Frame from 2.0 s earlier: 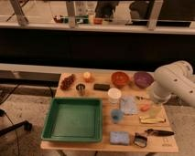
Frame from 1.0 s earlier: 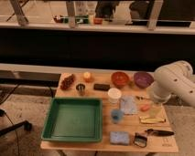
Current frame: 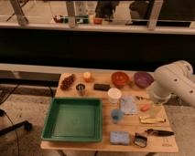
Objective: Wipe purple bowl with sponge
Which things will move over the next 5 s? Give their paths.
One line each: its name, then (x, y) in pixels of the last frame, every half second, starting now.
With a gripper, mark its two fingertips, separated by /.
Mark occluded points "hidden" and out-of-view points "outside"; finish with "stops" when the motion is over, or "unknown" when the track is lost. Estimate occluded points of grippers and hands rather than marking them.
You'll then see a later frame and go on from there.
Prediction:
robot's right gripper: (153, 114)/(147, 92) (153, 114)/(147, 92) (153, 114)/(147, 91) (150, 117)/(145, 93) (149, 127)/(140, 102) (148, 127)/(140, 102) (148, 139)/(142, 112) (142, 145)/(135, 118) (137, 149)/(129, 122) (133, 149)/(125, 123) (132, 150)/(125, 124)

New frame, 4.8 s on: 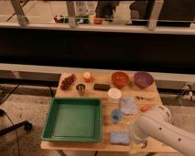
blue sponge: (120, 138) (120, 138) (120, 138) (120, 138) (120, 138) (120, 138) (120, 138) (119, 139) (120, 139) (120, 134) (120, 130)
robot's right gripper: (132, 150)/(124, 124) (132, 150)/(124, 124) (132, 150)/(125, 125) (131, 150)/(125, 125) (127, 152)/(120, 128) (125, 151)/(117, 127) (124, 149)/(117, 126) (122, 144)/(118, 132) (121, 138)/(120, 136) (121, 132)/(120, 130) (120, 128)/(120, 126)

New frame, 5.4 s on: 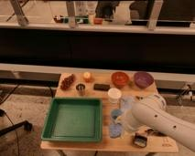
blue sponge: (119, 130) (127, 121) (134, 113) (141, 106) (143, 103) (144, 99) (145, 90) (147, 84) (149, 80) (149, 78) (149, 78)
robot's right gripper: (120, 128)/(119, 126) (124, 125)/(123, 123) (139, 116)/(139, 114) (143, 104)/(142, 103) (144, 103)/(144, 102) (145, 99)/(145, 97) (146, 89)/(146, 88) (149, 84)/(149, 83) (152, 80)/(152, 79) (152, 78)/(152, 77) (152, 78)/(152, 77)

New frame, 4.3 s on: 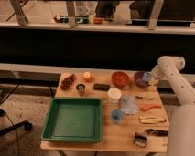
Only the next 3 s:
blue sponge: (149, 78) (149, 78) (149, 78) (148, 74) (147, 71) (144, 71) (141, 70)
robot's right gripper: (151, 78)/(151, 77) (152, 78)/(152, 77) (152, 79)/(152, 78) (151, 74)/(151, 73) (149, 70)/(149, 69) (146, 70)/(146, 69) (143, 70)/(144, 69)

